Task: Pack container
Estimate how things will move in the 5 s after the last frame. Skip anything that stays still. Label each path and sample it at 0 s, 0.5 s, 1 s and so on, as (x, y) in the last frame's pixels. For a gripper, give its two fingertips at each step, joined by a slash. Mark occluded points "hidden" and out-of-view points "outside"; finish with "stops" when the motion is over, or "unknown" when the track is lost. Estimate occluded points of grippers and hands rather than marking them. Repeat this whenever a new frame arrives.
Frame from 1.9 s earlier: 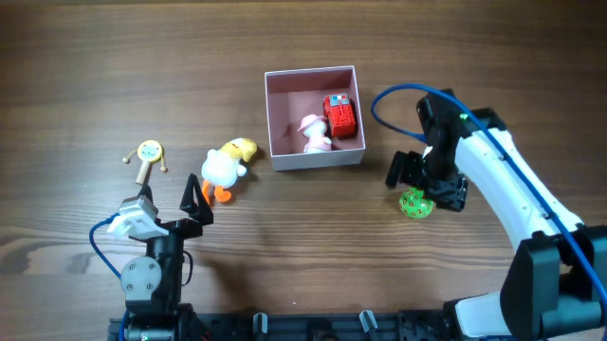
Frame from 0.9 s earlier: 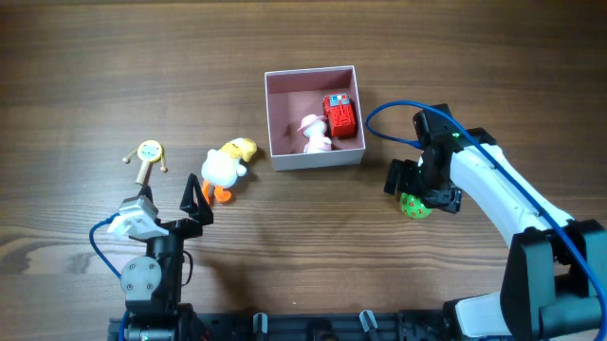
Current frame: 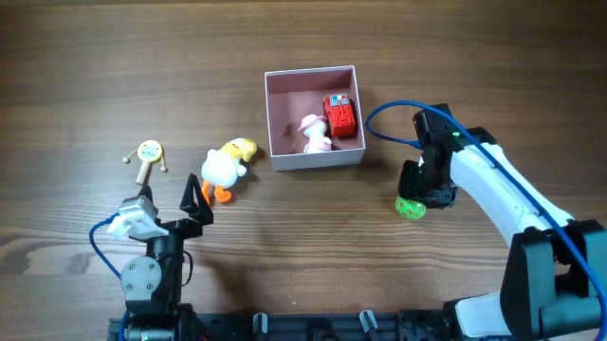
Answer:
green patterned ball: (412, 206) (394, 141) (364, 119) (346, 131) (344, 135) (344, 139) stops
robot's right gripper: (406, 190)/(423, 195) (400, 108)/(418, 112) (345, 108)/(364, 108) (335, 121)/(357, 121) (330, 119)/(360, 119) (330, 118)/(361, 118) (331, 119)/(361, 119) (348, 120)/(348, 120) (351, 129)/(351, 129) (351, 135)/(351, 135) (348, 93)/(349, 93)

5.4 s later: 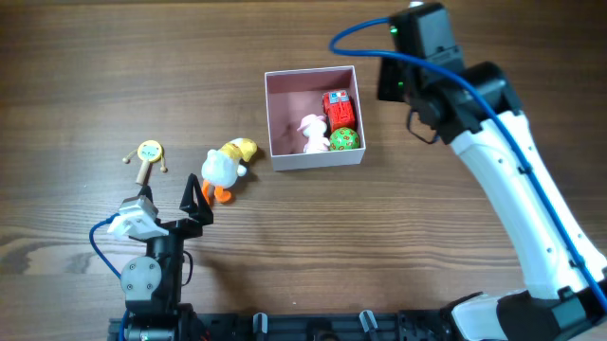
robot's left gripper: (149, 186)/(192, 176) (149, 186)/(192, 176) (149, 186)/(192, 176) (149, 186)/(192, 176) (149, 186)/(192, 176) (150, 185)/(193, 176) (154, 168)/(200, 176) (159, 123)/(212, 139) (191, 134)/(233, 131) (206, 170)/(247, 159) (195, 182)/(238, 170)
robot's right gripper: (398, 71)/(416, 73) (485, 73)/(536, 99) (473, 102)/(518, 127) (475, 69)/(516, 96) stops

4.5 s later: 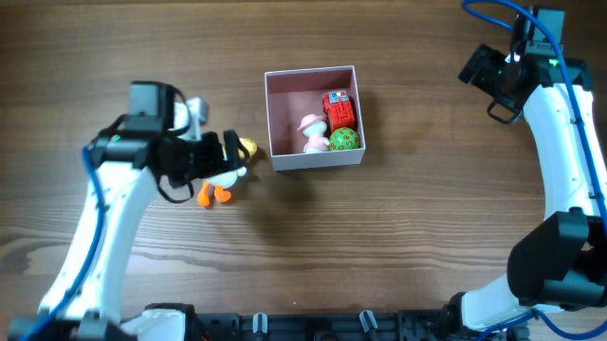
white and yellow plush duck: (226, 169) (226, 169) (226, 169) (226, 169) (226, 169) (226, 169) (224, 170) (241, 149) (270, 113) (299, 77) (303, 76)
robot's left gripper: (206, 170)/(247, 159) (195, 182)/(238, 170) (192, 158)/(236, 152) (190, 166)/(234, 162) (194, 163)/(237, 159) (197, 166)/(240, 161) (204, 167)/(236, 163) (203, 129)/(228, 127) (240, 69)/(267, 65) (290, 69)/(317, 64) (291, 83)/(313, 75)

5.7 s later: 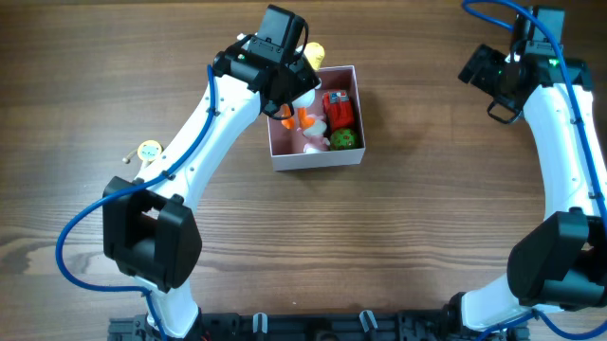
white and yellow plush duck: (300, 86) (292, 108) stops
robot's left gripper: (282, 92)/(309, 76) (267, 94)/(299, 72) (263, 93)/(302, 66) (188, 103)/(227, 77) (146, 119)/(196, 110) (115, 140)/(167, 132) (109, 181)/(154, 172) (114, 159)/(159, 160) (123, 161)/(167, 163) (125, 164)/(166, 165) (134, 173)/(168, 172)

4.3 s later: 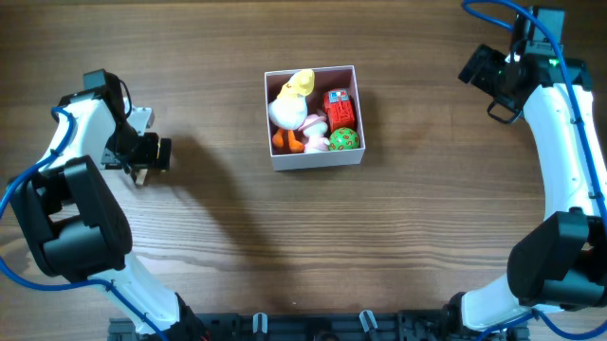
yellow wooden rattle drum: (147, 159) (147, 159) (148, 159) (149, 159) (149, 159) (217, 101) (303, 29) (337, 54) (330, 74) (332, 84) (332, 87)
robot's left gripper: (126, 162)/(168, 164) (132, 175)/(169, 175) (141, 170)/(161, 170) (144, 171)/(151, 171) (147, 172)/(149, 172) (164, 105)/(165, 105) (304, 52)/(306, 53) (331, 73)/(333, 74) (313, 78)/(323, 85) (296, 70)/(332, 91) (246, 63)/(296, 82)

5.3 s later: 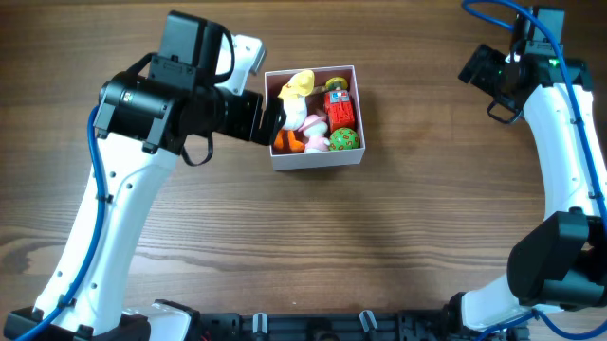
robot's left gripper: (231, 108)/(281, 125) (229, 118)/(279, 134) (225, 121)/(275, 138) (194, 100)/(249, 122) (176, 139)/(229, 160) (163, 172)/(216, 183) (167, 178)/(218, 187) (171, 182)/(220, 191) (176, 180)/(224, 189) (168, 171)/(218, 182) (177, 178)/(225, 188)

